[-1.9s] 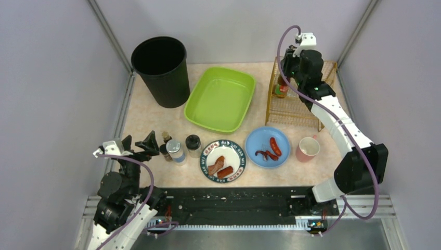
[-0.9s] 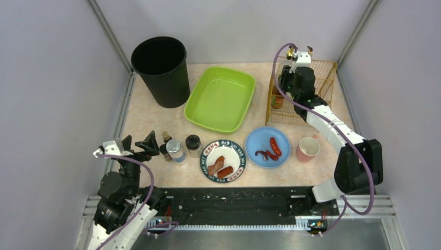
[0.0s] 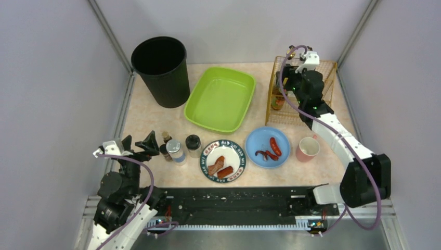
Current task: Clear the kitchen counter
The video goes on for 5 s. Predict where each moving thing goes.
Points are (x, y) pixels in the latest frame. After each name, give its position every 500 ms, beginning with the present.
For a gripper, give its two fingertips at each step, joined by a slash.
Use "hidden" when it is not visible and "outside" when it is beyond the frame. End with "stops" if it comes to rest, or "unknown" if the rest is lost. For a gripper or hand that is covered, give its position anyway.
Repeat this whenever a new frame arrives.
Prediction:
silver-lidded jar with blue label: (176, 151) (176, 151) (176, 151) (176, 151) (176, 151) (176, 151) (176, 151) (176, 151) (180, 139) (186, 115) (242, 78)
robot's left gripper: (130, 136)/(152, 131) (130, 136)/(152, 131) (130, 136)/(152, 131) (129, 136)/(151, 131) (125, 138)/(147, 130) (121, 141)/(142, 132) stops
robot's right gripper: (278, 72)/(293, 73) (251, 85)/(266, 80) (214, 121)/(224, 111) (188, 147)/(195, 128) (176, 160)/(180, 138) (171, 161)/(173, 139) (168, 158)/(171, 137) (169, 156)/(172, 141) (170, 154)/(172, 142) (174, 125)/(179, 111) (242, 65)/(255, 57)

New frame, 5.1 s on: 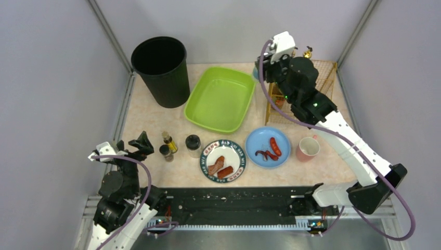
silver-lidded jar with blue label: (263, 67) (306, 66) (307, 76) (303, 85) (299, 91) (297, 95) (297, 95) (297, 95) hidden (297, 95) (297, 95)
robot's right gripper: (258, 61)/(272, 55) (303, 55)/(319, 55) (308, 65)/(322, 66) (303, 75)/(316, 76) (298, 84)/(310, 86) (296, 86)/(308, 87) (296, 86)/(309, 88) (298, 74)/(317, 77) (259, 77)/(278, 73) (208, 118)/(222, 104) (188, 143)/(199, 126)

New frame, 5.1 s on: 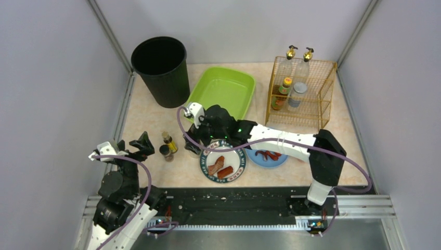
glass jar with black lid: (194, 146) (194, 146) (194, 146) (194, 146) (195, 140) (207, 127) (216, 117) hidden hidden hidden hidden
robot's right gripper: (185, 147)/(196, 130) (185, 152)/(196, 135) (186, 152)/(196, 136) (187, 149)/(194, 139) (189, 149)/(196, 139) (198, 125)/(208, 114) (232, 98)/(245, 89) (281, 74)/(298, 72) (311, 73)/(328, 75) (318, 76)/(333, 80) (313, 81)/(327, 85)

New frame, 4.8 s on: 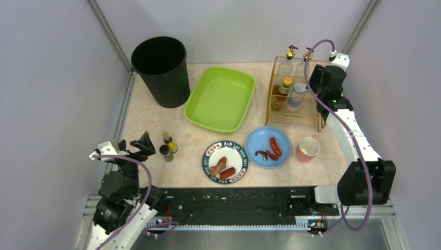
robot's right gripper: (314, 80)/(328, 84) (314, 84)/(327, 88) (313, 88)/(326, 93) (312, 90)/(324, 94) (310, 88)/(327, 94) (313, 76)/(331, 83) (268, 80)/(287, 78) (215, 106)/(231, 96) (178, 127)/(190, 114) (162, 137)/(173, 124) (158, 143)/(168, 130)

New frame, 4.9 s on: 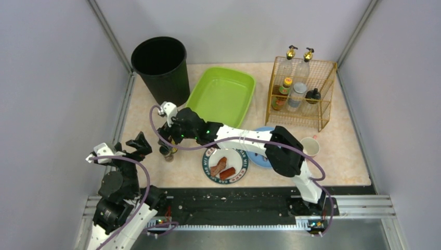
small bottle with yellow label: (170, 142) (170, 142) (170, 143) hidden hidden hidden hidden hidden (283, 108) stops
robot's right gripper: (159, 143)/(168, 130) (162, 141)/(166, 135) (163, 140)/(167, 135) (179, 131)/(183, 126) (213, 107)/(219, 102) (269, 87)/(276, 86) (285, 92)/(292, 92) (285, 98)/(290, 99) (280, 97)/(292, 98) (279, 91)/(294, 92) (239, 104)/(256, 97)

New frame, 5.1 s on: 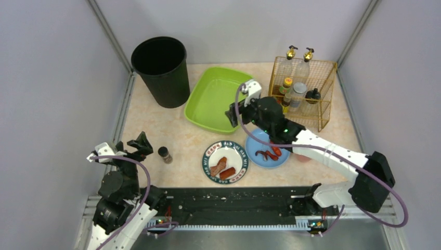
small spice shaker with black cap: (165, 155) (165, 155) (165, 155) (165, 155) (165, 155) (166, 155) (169, 154) (173, 149) (178, 139) hidden hidden
robot's right gripper: (226, 112)/(241, 103) (185, 140)/(195, 124) (169, 156)/(175, 138) (162, 163)/(166, 144) (156, 160)/(160, 142) (157, 159)/(160, 146) (157, 157)/(159, 149) (164, 155)/(166, 147) (172, 137)/(176, 128) (200, 117)/(207, 110) (241, 99)/(249, 95)

